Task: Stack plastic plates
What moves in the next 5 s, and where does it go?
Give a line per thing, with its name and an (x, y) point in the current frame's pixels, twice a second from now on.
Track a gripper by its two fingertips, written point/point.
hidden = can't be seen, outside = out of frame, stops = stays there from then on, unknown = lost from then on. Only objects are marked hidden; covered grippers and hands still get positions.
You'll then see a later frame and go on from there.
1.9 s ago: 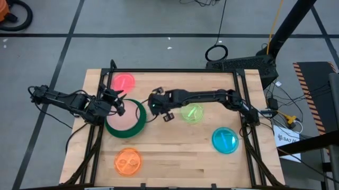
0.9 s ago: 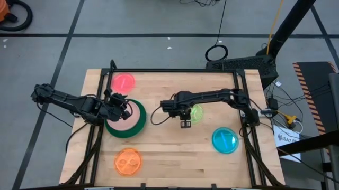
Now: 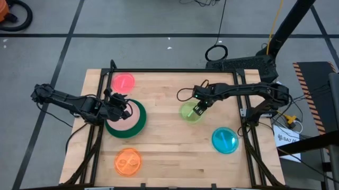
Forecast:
translucent light green plate: (191, 112) (191, 112) (191, 112) (191, 112) (190, 113) (188, 113) (187, 112) (181, 109) (175, 104) (168, 101) (158, 99)
robot's left gripper: (128, 95)/(130, 99) (127, 94)/(130, 97) (127, 94)/(130, 97) (127, 94)/(130, 97) (127, 94)/(130, 97) (127, 94)/(130, 97) (127, 94)/(130, 97) (128, 94)/(131, 97) (129, 94)/(132, 97) (129, 94)/(132, 97) (129, 88)/(131, 92)
robot's right gripper: (201, 107)/(203, 105) (200, 107)/(203, 105) (199, 108)/(202, 106) (197, 108)/(200, 106) (197, 106)/(198, 105) (196, 105)/(196, 105) (195, 104)/(195, 103) (189, 100)/(189, 100) (182, 94)/(182, 94) (177, 92)/(177, 92) (170, 88)/(170, 88)

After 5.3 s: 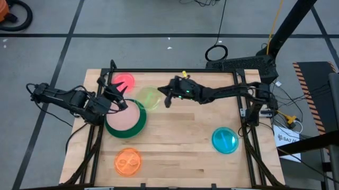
translucent light green plate: (149, 99) (132, 103) (127, 108) (128, 110) (127, 112) stops
robot's left gripper: (125, 82)/(128, 86) (118, 81)/(121, 85) (117, 81)/(120, 85) (117, 81)/(120, 85) (117, 81)/(120, 85) (121, 87)/(124, 91) (132, 103)/(133, 107) (131, 96)/(133, 99) (132, 80)/(135, 83) stops
robot's right gripper: (158, 89)/(158, 89) (142, 92)/(142, 92) (135, 97)/(135, 97) (136, 100)/(137, 99) (137, 101)/(139, 99) (149, 94)/(150, 91) (166, 92)/(167, 89) (184, 89)/(185, 86) (188, 89)/(188, 86) (189, 91)/(190, 88) (189, 92)/(190, 88)

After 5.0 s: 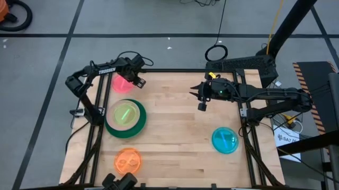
translucent hot pink plate: (123, 83) (122, 83) (122, 83) (122, 83) (122, 83) (122, 83) (122, 83) (123, 83) (124, 82) (127, 82) (130, 82)
robot's left gripper: (132, 81)/(136, 83) (130, 82)/(135, 85) (131, 83)/(135, 86) (130, 84)/(135, 87) (131, 84)/(135, 87) (133, 85)/(135, 87) (133, 85)/(135, 87) (133, 85)/(136, 87) (134, 86)/(135, 86) (136, 86)/(136, 86) (140, 84)/(140, 84)

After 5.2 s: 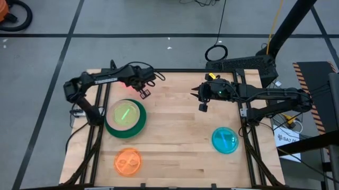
translucent hot pink plate: (131, 82) (138, 105) (122, 117) (123, 115) (125, 114) stops
translucent blue plate: (225, 140) (225, 140) (225, 140) (225, 140) (225, 140) (225, 140) (225, 140) (225, 140) (224, 140) (209, 139) (209, 139)
robot's left gripper: (140, 85)/(140, 86) (137, 112)/(137, 112) (122, 128)/(122, 128) (124, 126)/(124, 126) (126, 121)/(126, 123) (137, 120)/(137, 123) (141, 118)/(141, 122) (141, 118)/(141, 122) (141, 118)/(140, 122) (141, 116)/(141, 119) (141, 114)/(141, 117)
robot's right gripper: (191, 93)/(191, 90) (191, 93)/(191, 90) (190, 92)/(191, 89) (190, 92)/(191, 89) (190, 92)/(191, 89) (186, 96)/(187, 93) (201, 123)/(203, 120) (217, 133)/(219, 131) (223, 135)/(225, 133) (199, 133)/(201, 131) (201, 129)/(202, 127)

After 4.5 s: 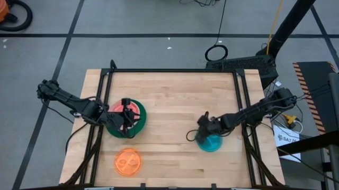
translucent blue plate: (209, 139) (209, 139) (209, 139) (209, 139) (209, 139) (209, 139) (206, 139) (203, 139) (181, 128) (159, 116) (138, 105)
robot's left gripper: (141, 116)/(141, 119) (141, 114)/(141, 117) (141, 114)/(141, 117) (141, 114)/(141, 117) (141, 114)/(141, 117) (141, 114)/(141, 117) (141, 114)/(141, 117) (141, 109)/(141, 112) (136, 96)/(137, 98) (131, 85)/(133, 87) (121, 84)/(123, 87)
robot's right gripper: (199, 133)/(201, 131) (201, 129)/(202, 127) (209, 130)/(209, 124) (209, 127)/(209, 122) (208, 128)/(208, 123) (206, 128)/(206, 125) (205, 127)/(205, 126) (204, 127)/(204, 127) (191, 124)/(191, 124) (173, 109)/(173, 109) (147, 96)/(147, 96)

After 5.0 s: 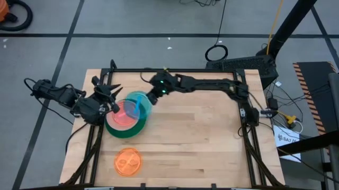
translucent blue plate: (138, 105) (132, 108) (127, 111) (125, 113) stops
robot's left gripper: (121, 84)/(123, 87) (122, 87)/(124, 90) (122, 87)/(123, 90) (122, 91)/(123, 94) (127, 106)/(129, 109) (128, 123)/(130, 126) (121, 153)/(121, 156) (119, 158)/(120, 160) (118, 152)/(120, 154) stops
robot's right gripper: (147, 96)/(147, 96) (137, 96)/(137, 96) (136, 97)/(137, 96) (138, 108)/(140, 104) (143, 123)/(143, 121) (160, 119)/(159, 118) (179, 106)/(179, 106) (183, 98)/(183, 98) stops

